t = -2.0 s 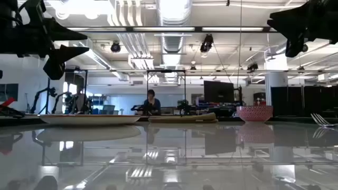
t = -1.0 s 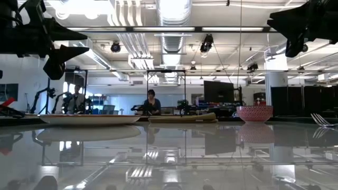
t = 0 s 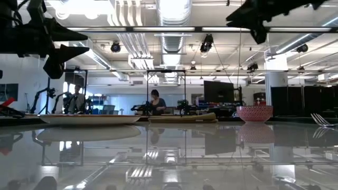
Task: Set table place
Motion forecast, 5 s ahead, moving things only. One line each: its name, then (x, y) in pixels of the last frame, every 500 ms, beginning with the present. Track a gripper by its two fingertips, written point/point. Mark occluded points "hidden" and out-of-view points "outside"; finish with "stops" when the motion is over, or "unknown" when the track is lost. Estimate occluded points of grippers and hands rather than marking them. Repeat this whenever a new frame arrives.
white plate with brown rim: (90, 120) (90, 120) (90, 120) (90, 120) (90, 120) (90, 120) (90, 120) (94, 120) (112, 120) (129, 121) (138, 121)
robot's left gripper: (87, 51)/(87, 42) (61, 2)/outside (69, 15)/(69, 6) (85, 34)/(90, 32) (73, 79)/(78, 80) (77, 104)/(78, 104) (84, 111)/(84, 111) (78, 118)/(78, 118) (80, 123)/(80, 123) (97, 119)/(97, 119) (102, 121)/(102, 121)
robot's right gripper: (225, 21)/(226, 25) (187, 7)/(189, 11) (171, 22)/(174, 26) (184, 25)/(187, 27) (186, 31)/(188, 33) (189, 37)/(190, 38) (189, 37)/(190, 37) (187, 35)/(188, 35) (188, 35)/(189, 35) (191, 37)/(191, 37) (204, 48)/(205, 48)

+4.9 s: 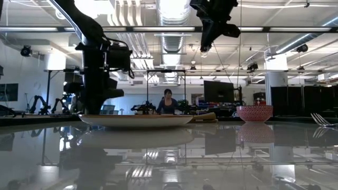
white plate with brown rim: (136, 121) (146, 121) (162, 122) (172, 123) (172, 123) (177, 123) (186, 123) (187, 123) (188, 125) (190, 125) (191, 126)
robot's left gripper: (97, 119)/(97, 119) (116, 122)/(116, 122) (133, 120)/(133, 120) (131, 112)/(131, 112) (125, 118)/(125, 118) (126, 124)/(126, 124) (129, 123)/(129, 123) (128, 123)/(128, 123) (128, 123)/(128, 123) (112, 126)/(112, 126) (130, 95)/(130, 95)
robot's right gripper: (203, 46)/(204, 47) (206, 49)/(207, 49) (222, 60)/(223, 60) (242, 78)/(243, 78) (251, 106)/(251, 106) (258, 118)/(258, 118) (259, 123)/(259, 123) (256, 123)/(256, 123) (266, 123)/(266, 123) (282, 126)/(282, 126) (262, 94)/(265, 94)

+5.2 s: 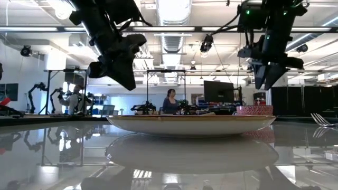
red patterned bowl: (255, 114) (255, 114) (255, 114) (253, 108) (238, 84) (221, 81) (203, 84) (195, 89) (187, 93) (184, 100) (183, 106)
robot's left gripper: (134, 87)/(136, 86) (136, 82)/(139, 80) (135, 83)/(138, 80) (135, 84)/(138, 82) (134, 85)/(137, 83) (115, 87)/(119, 85) (86, 60)/(89, 56) (76, 57)/(78, 53) (78, 57)/(81, 52) (79, 57)/(81, 53) (53, 69)/(55, 66)
robot's right gripper: (258, 90)/(265, 90) (246, 98)/(252, 97) (243, 113)/(248, 111) (249, 116)/(249, 116) (241, 88)/(241, 88) (227, 68)/(227, 68) (209, 83)/(209, 83) (192, 92)/(192, 92) (192, 91)/(192, 92) (191, 95)/(189, 96) (176, 62)/(176, 65)

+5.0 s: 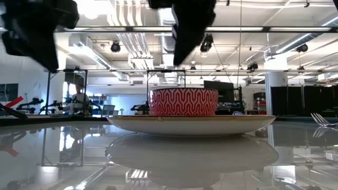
metal spoon: hidden hidden hidden hidden hidden hidden hidden hidden (58, 59) (116, 53) (138, 38)
robot's left gripper: (53, 69)/(55, 66) outside outside outside outside outside outside outside (70, 56)/(70, 56) (115, 60)/(115, 60) (135, 39)/(135, 39)
robot's right gripper: (176, 62)/(176, 65) (177, 11)/(180, 16) (190, 19)/(193, 24) (192, 16)/(195, 21) (192, 15)/(196, 20) (191, 15)/(194, 20) (191, 16)/(194, 21) (216, 7)/(218, 11) (237, 9)/(240, 11) outside outside

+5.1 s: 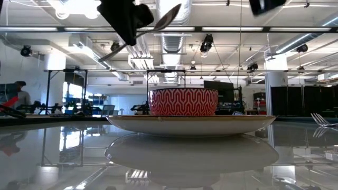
metal spoon: (140, 34) (148, 48) (156, 62) (159, 69) (158, 71) (160, 73) (161, 78) (160, 82) (158, 83) (157, 85) (156, 84)
robot's left gripper: (134, 44)/(134, 44) (143, 63)/(143, 63) (147, 79)/(147, 79) (153, 77)/(153, 77) (152, 81)/(152, 81) (155, 78)/(155, 78) (155, 85)/(155, 85) (146, 88)/(146, 88) (147, 87)/(147, 87) (147, 86)/(147, 86) (149, 83)/(149, 83)
robot's right gripper: outside (202, 19)/(202, 19) (207, 31)/(207, 31) (196, 40)/(196, 40) (199, 46)/(199, 46) (196, 62)/(196, 62) (196, 71)/(196, 71) (187, 54)/(187, 54) (186, 71)/(186, 71) (187, 86)/(187, 86) (182, 88)/(182, 88)

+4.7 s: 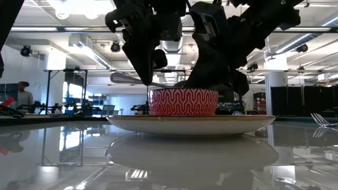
metal spoon: (157, 84) (154, 84) (154, 83) (154, 81) (152, 85) (151, 90) stops
robot's left gripper: (150, 84)/(150, 84) (146, 84)/(146, 84) (146, 83)/(146, 83) (152, 75)/(152, 75) (152, 77)/(152, 77) (158, 78)/(155, 74) (159, 70)/(157, 66) (157, 45)/(156, 41) (128, 49)/(128, 44) (117, 56)/(116, 52) (115, 52)/(113, 47)
robot's right gripper: (186, 91)/(186, 91) (176, 79)/(176, 79) (185, 91)/(185, 91) (189, 95)/(189, 96) (190, 96)/(190, 96) (190, 96)/(190, 96) (200, 71)/(200, 71) (329, 99)/(334, 99) (332, 99)/outside outside outside

